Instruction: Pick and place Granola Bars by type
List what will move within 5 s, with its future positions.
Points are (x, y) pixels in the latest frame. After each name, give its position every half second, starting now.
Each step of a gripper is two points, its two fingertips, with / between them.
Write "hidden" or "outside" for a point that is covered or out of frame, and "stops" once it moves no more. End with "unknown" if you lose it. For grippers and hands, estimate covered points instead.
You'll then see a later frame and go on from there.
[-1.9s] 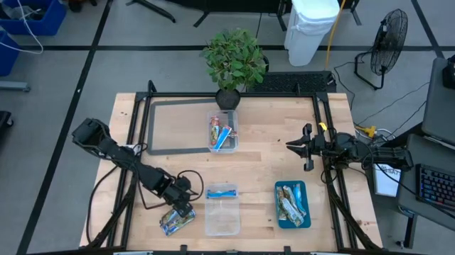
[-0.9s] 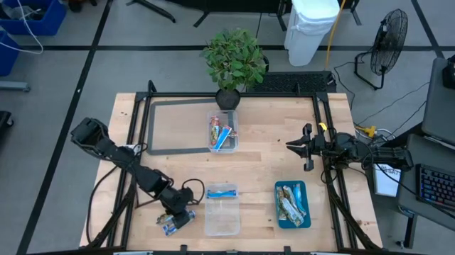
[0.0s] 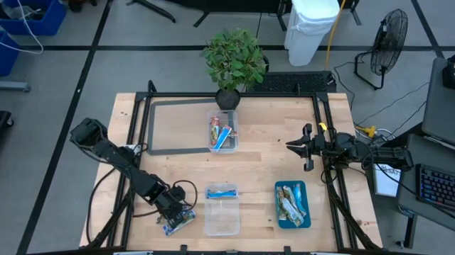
blue-ended granola bar: (173, 214) (173, 207) (180, 189) hidden (187, 180) (187, 181) (187, 181) (187, 181) (188, 179) (200, 178) (213, 193)
robot's left gripper: (174, 216)/(174, 216) (173, 208)/(173, 208) (183, 188)/(183, 189) (191, 180)/(191, 181) (187, 180)/(187, 182) (180, 173)/(183, 180) (183, 175)/(186, 182) (183, 178)/(184, 181) (181, 176)/(181, 176) (197, 176)/(197, 176) (213, 194)/(213, 194)

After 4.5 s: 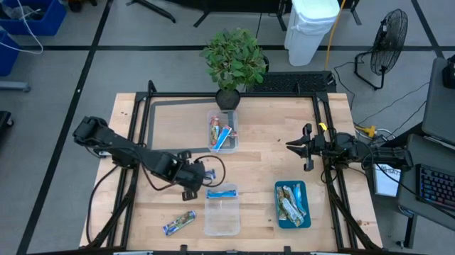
blue-ended granola bar: (200, 178) (213, 193) (220, 202) stops
robot's left gripper: (197, 176)/(197, 176) (213, 194)/(213, 194) (219, 202)/(219, 203) (217, 200)/(217, 200) (221, 198)/(221, 199) (220, 199)/(219, 202) (208, 194)/(208, 196) (197, 175)/(197, 176) (184, 190)/(184, 191) (187, 214)/(187, 214) (183, 227)/(183, 227)

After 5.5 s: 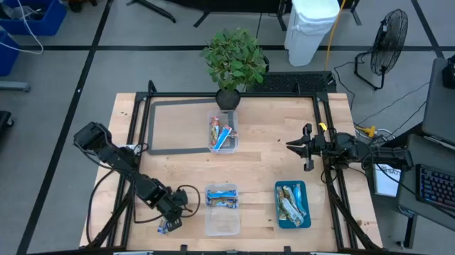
blue and green granola bar: (168, 218) (168, 218) (167, 217) (167, 217) hidden (182, 175) (182, 174) (182, 174) (183, 174) (184, 174) (191, 173)
robot's left gripper: (177, 212)/(177, 212) (178, 210)/(178, 210) (167, 219)/(167, 219) (167, 221)/(167, 221) (168, 212)/(168, 212) (177, 184)/(177, 184) (182, 170)/(182, 171) (176, 167)/(179, 170) (177, 170)/(182, 176) (178, 172)/(179, 175) (181, 162)/(182, 164)

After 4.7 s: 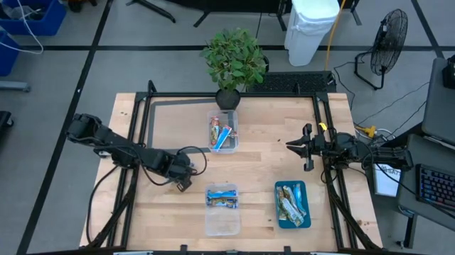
blue and green granola bar: (185, 174) (195, 172) (206, 169) (215, 178) (221, 196) (222, 204) (221, 203) (223, 215) (222, 220) stops
robot's left gripper: (181, 173)/(182, 174) (183, 156)/(183, 157) (203, 160)/(204, 162) (216, 179)/(216, 180) (221, 199)/(221, 200) (221, 207)/(221, 208) (221, 203)/(222, 205) (223, 205)/(223, 210) (210, 175)/(208, 184) (191, 146)/(192, 154) (183, 137)/(184, 144)

